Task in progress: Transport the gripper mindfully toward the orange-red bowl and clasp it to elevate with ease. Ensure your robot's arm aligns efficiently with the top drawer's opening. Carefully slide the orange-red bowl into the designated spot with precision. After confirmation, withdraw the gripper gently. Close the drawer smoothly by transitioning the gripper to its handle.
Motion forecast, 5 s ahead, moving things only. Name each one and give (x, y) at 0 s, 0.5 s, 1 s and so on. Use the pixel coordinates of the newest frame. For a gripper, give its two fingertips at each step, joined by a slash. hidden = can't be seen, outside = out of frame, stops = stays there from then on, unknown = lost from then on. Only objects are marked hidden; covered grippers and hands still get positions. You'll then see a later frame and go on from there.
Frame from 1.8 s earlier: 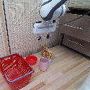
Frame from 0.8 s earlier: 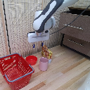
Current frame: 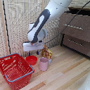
orange-red bowl: (31, 60) (31, 60) (31, 60) (30, 60) (28, 57) (28, 50) (29, 40) (31, 31) (36, 19) (43, 7) (50, 1)
gripper: (38, 54)/(30, 55) (39, 58)/(31, 60) (38, 60)/(30, 61) (36, 61)/(32, 61) (33, 58)/(33, 58) (34, 49)/(33, 49) (35, 40)/(34, 41) (37, 32)/(37, 32) (43, 19)/(42, 19) (49, 8)/(49, 8) outside

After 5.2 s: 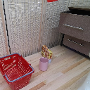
orange-red bowl: (52, 0) hidden hidden hidden (80, 4) (78, 10) (77, 15) hidden hidden hidden hidden
gripper: outside outside outside outside (88, 4)/(88, 4) (85, 9)/(85, 9) (86, 10)/(85, 10) (89, 7)/(81, 6) (89, 4)/(78, 4) (89, 1)/(79, 2) outside

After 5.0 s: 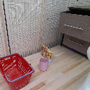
gripper: outside outside outside/(80, 4) (82, 7)/(72, 13) (79, 10)/(70, 17) (71, 19)/(64, 26) (70, 22)/(63, 29) (71, 22)/(65, 30) (70, 25)/(66, 33) (73, 24)/(69, 32) (73, 25)/(70, 32)

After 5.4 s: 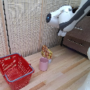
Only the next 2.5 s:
brown fabric drawer with metal handle: (75, 26) (77, 25) (79, 24) (80, 23) (82, 22) (82, 22)
gripper: (73, 26)/(72, 29) (74, 26)/(74, 27) (78, 22)/(77, 23) (80, 22)/(79, 24) (83, 22)/(82, 23) (83, 22)/(82, 23)

